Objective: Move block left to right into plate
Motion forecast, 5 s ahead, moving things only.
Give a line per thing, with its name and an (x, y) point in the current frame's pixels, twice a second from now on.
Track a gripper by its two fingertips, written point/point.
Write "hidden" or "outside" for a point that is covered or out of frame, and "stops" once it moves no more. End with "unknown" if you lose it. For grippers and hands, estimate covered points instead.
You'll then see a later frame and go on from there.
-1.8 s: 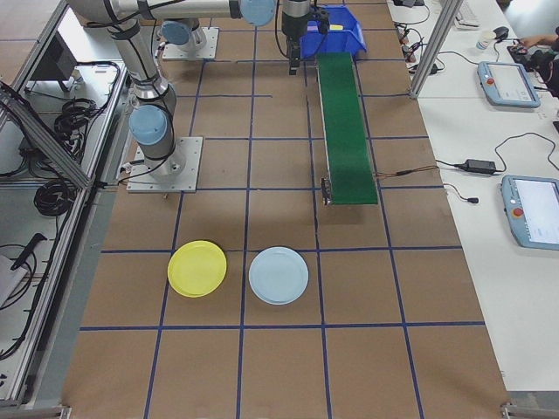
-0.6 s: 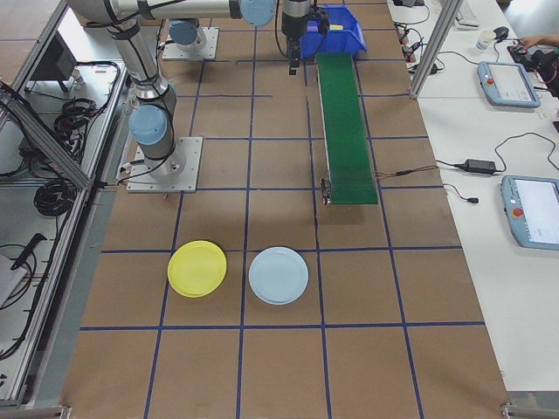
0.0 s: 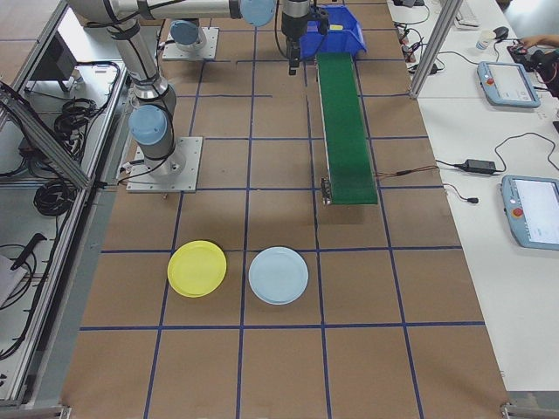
yellow block: (336, 32) (336, 32) hidden hidden hidden (339, 6) (341, 19) (343, 36) (340, 47) (337, 57) (337, 64)
right gripper: outside (339, 20)/(339, 16) (338, 22)/(338, 18) (338, 26)/(338, 22) (337, 30)/(337, 26) (339, 15)/(338, 11) (341, 22)/(340, 18) (343, 40)/(341, 34) (341, 44)/(340, 39) (339, 49)/(338, 44) outside

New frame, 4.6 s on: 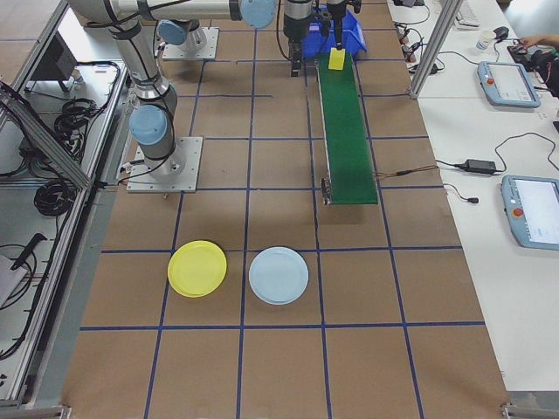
yellow block: (336, 59) (337, 65) (339, 70) (340, 76) (340, 82) (340, 88) (340, 93) (341, 98) (341, 103) (342, 109) (343, 115)
purple block: hidden hidden hidden hidden hidden hidden hidden (337, 5) (338, 15) (339, 27) (339, 40)
left gripper: (294, 76)/(295, 69) (297, 82)/(298, 75) (300, 89)/(301, 81) (303, 95)/(304, 87) (324, 117)/(326, 109) (341, 133)/(344, 126) (349, 143)/(353, 135) (349, 145)/(353, 137) (349, 149)/(352, 141) (349, 153)/(352, 145) (349, 156)/(351, 147)
right gripper: (339, 50)/(338, 44) outside outside outside outside outside (325, 20)/(325, 15) (334, 7)/(334, 4) (337, 15)/(337, 11) (338, 28)/(338, 24) (338, 40)/(338, 35)

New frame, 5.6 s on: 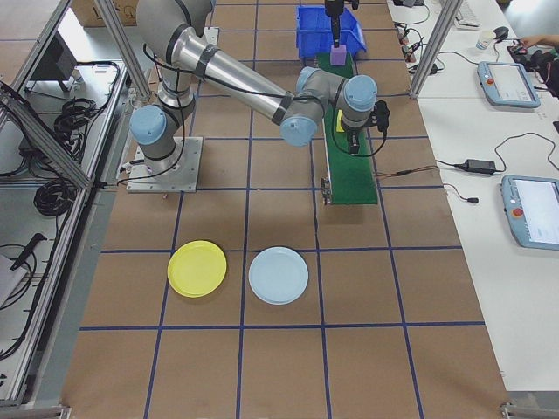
yellow block: (343, 121) (345, 128) (346, 134) (347, 140) (348, 147) (349, 154) (351, 162) (351, 170) (324, 182) (298, 194) (262, 218)
purple block: (338, 55) (339, 60) (339, 65) (340, 70) (341, 75) (341, 80) (342, 86) (343, 91) (344, 97) (345, 104) (346, 109)
left gripper: (354, 155)/(353, 146) (354, 155)/(353, 146) (355, 158)/(354, 149) (355, 161)/(354, 153) (356, 164)/(355, 156) (357, 168)/(356, 159) (355, 175)/(355, 166) (351, 182)/(353, 173) (323, 193)/(326, 184) (295, 204)/(300, 195) (256, 228)/(263, 218)
right gripper: (336, 47)/(336, 42) (329, 25)/(328, 20) outside outside outside outside outside outside outside outside outside

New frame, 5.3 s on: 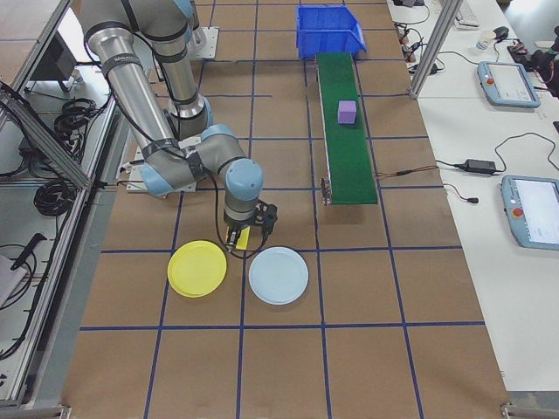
yellow block: (238, 237) (224, 244) (209, 252) (202, 256) stops
purple block: (347, 112) (348, 118) (349, 125) (349, 128) hidden hidden hidden hidden (355, 169) (335, 189) (314, 210)
left gripper: (230, 247)/(238, 237) (214, 255)/(223, 244) (198, 264)/(208, 251) (216, 255)/(225, 242) (268, 228)/(274, 217) (320, 202)/(323, 191) (340, 192)/(343, 181) (348, 187)/(351, 176) (356, 183)/(358, 171) (338, 201)/(339, 190) (318, 221)/(318, 210)

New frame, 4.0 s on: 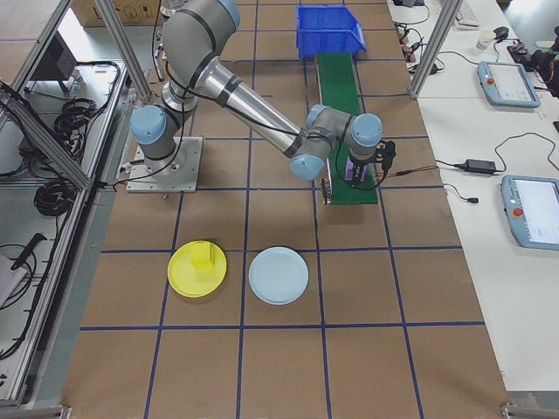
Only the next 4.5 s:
purple block: (355, 169) (334, 190) (313, 211) (292, 232) (287, 248) (284, 260) stops
left gripper: (356, 182)/(359, 171) (337, 202)/(338, 191) (317, 222)/(317, 212) (297, 242)/(296, 232) (286, 263)/(287, 250) (281, 260)/(284, 246) (289, 192)/(292, 181) (297, 125)/(300, 117) (290, 83)/(293, 75) (286, 57)/(288, 50)

